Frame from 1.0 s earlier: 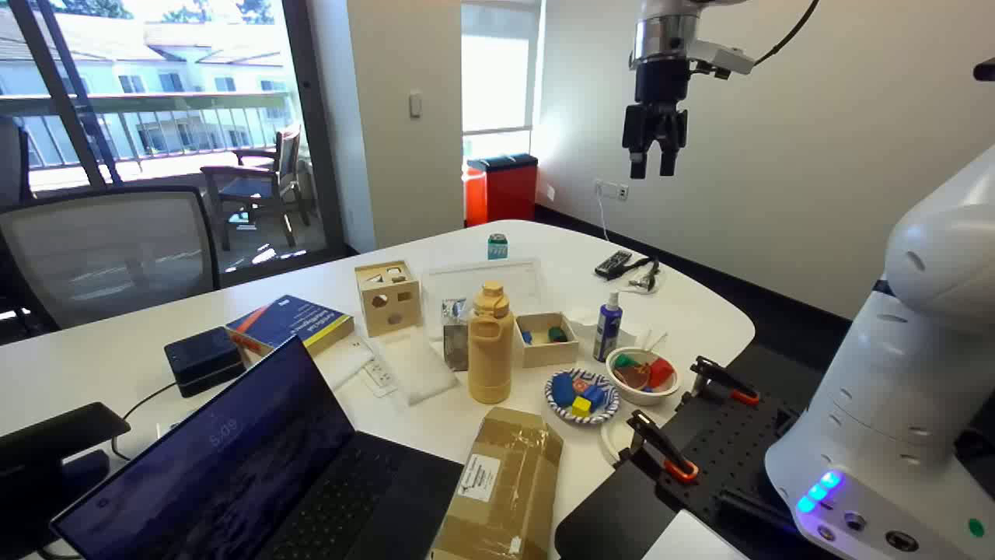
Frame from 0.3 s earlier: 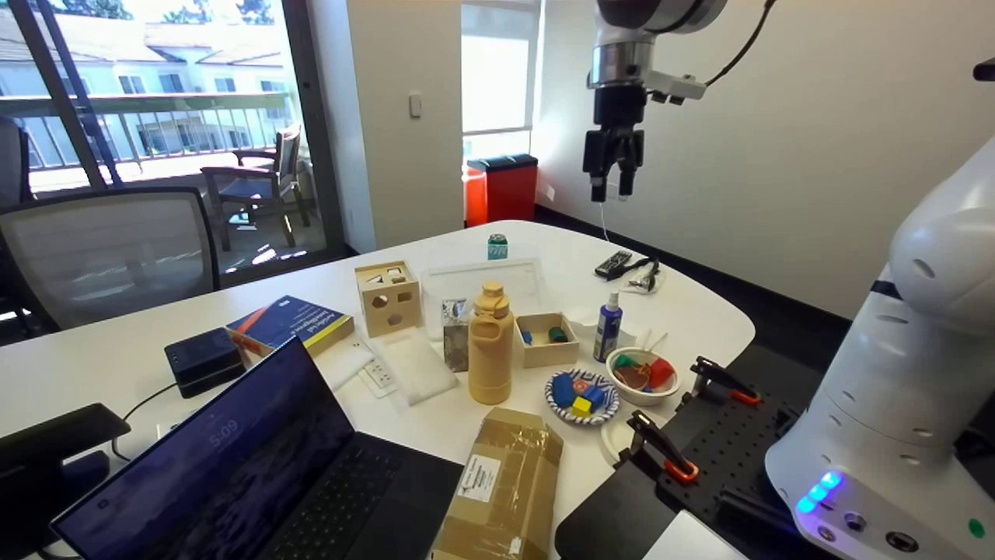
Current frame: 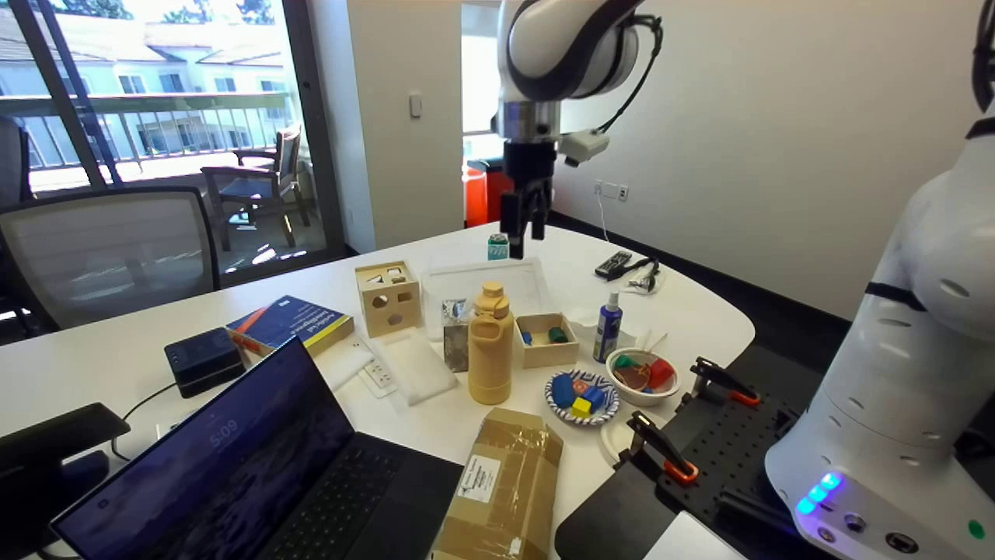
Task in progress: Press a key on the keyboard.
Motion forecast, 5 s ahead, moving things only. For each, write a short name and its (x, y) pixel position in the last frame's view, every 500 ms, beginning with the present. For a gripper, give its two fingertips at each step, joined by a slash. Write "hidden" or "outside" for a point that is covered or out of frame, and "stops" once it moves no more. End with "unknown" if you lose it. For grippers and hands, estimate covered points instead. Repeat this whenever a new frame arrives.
gripper: (537, 238)/(518, 255) (432, 326)/(412, 358) (405, 396)/(392, 415) (382, 426)/(381, 426) (366, 437)/(366, 437) (358, 446)/(358, 446) (355, 445)/(355, 446) (352, 446)/(351, 447) stops

